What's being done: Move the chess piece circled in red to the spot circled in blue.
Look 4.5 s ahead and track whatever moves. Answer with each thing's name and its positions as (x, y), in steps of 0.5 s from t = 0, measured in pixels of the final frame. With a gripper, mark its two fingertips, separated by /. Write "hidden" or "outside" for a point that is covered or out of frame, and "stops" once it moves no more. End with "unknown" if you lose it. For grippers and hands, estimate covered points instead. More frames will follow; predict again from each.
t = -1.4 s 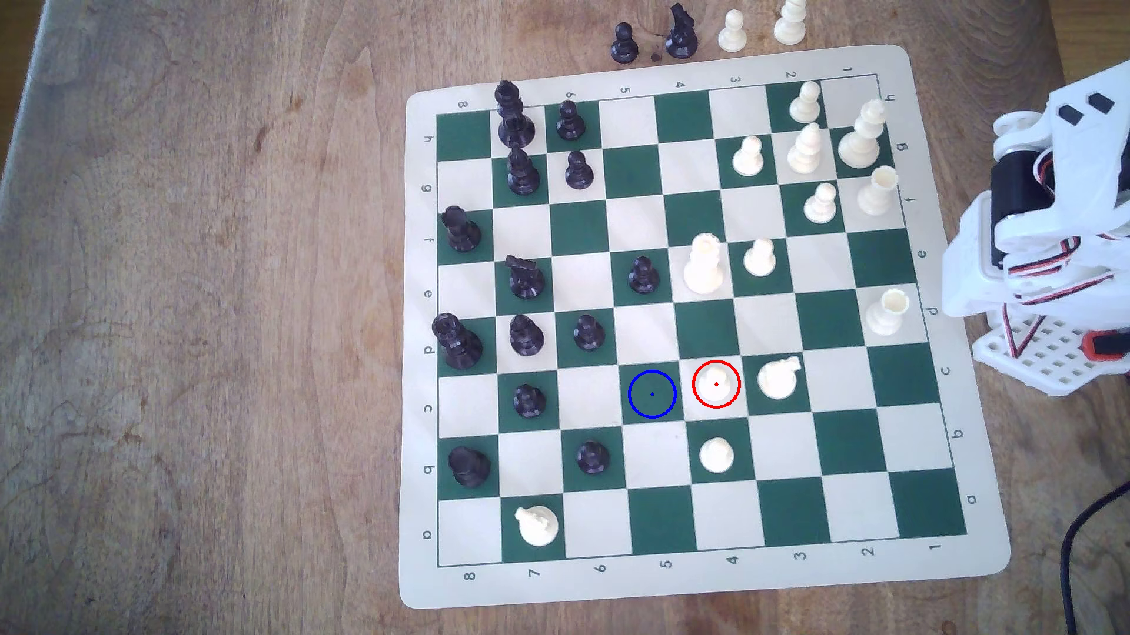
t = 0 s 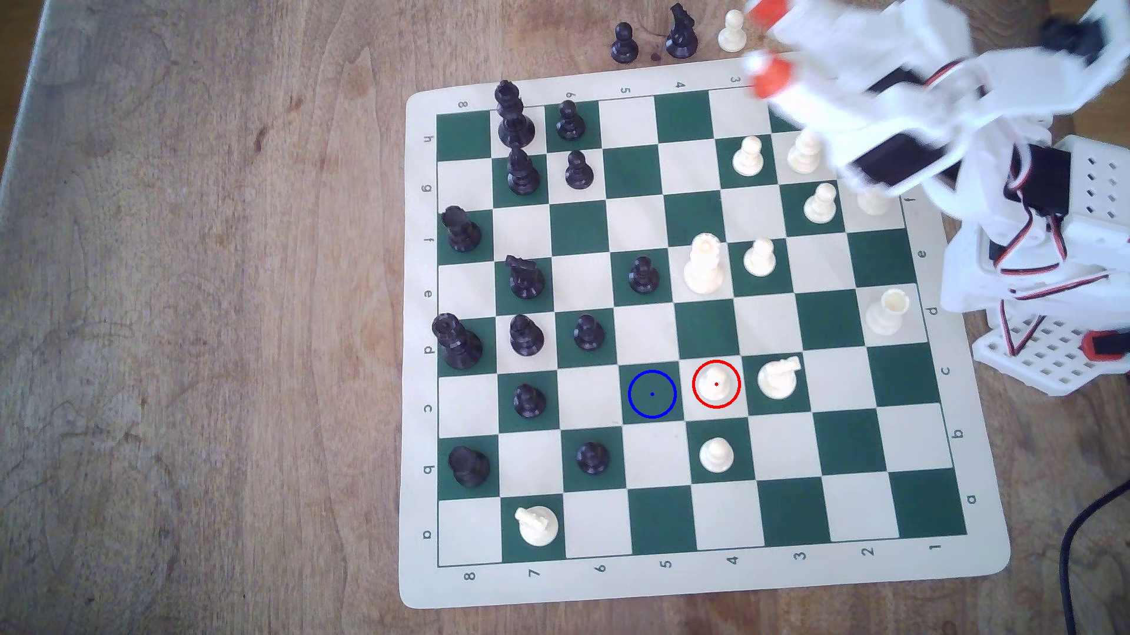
white pawn: (715, 383) (715, 383) (715, 383) (715, 383) (715, 383) (713, 382) (712, 381) (676, 377) (651, 390) (650, 390)
gripper: (718, 54)/(723, 23) (722, 246)/(719, 225) (777, 328)/(764, 296) (740, 356)/(727, 326) (729, 380)/(715, 349) (718, 388)/(707, 361) (719, 392)/(715, 384) (710, 386)/(706, 376) (657, 406)/(654, 397) (657, 400)/(653, 391)

